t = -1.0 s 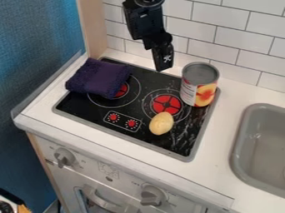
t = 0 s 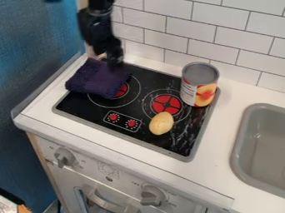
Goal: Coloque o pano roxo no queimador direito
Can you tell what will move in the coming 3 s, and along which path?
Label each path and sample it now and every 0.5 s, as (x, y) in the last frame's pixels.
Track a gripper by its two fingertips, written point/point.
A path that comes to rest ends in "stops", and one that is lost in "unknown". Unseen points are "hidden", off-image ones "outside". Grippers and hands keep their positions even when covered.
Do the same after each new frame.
purple cloth: (99, 78) (99, 79) (99, 80) (123, 85) (138, 93) (151, 101) (159, 106)
yellow potato: (161, 123) (161, 123) (161, 123) (161, 123) (159, 133) (157, 145) (155, 152)
can of peaches: (199, 84) (199, 84) (199, 84) (199, 84) (205, 86) (212, 88) (216, 89)
black robot gripper: (117, 69)/(113, 67) (97, 79)/(93, 76) (95, 86)/(91, 84) (122, 93)/(117, 90) (139, 94)/(134, 91) (153, 94)/(149, 92) (162, 95)/(157, 92)

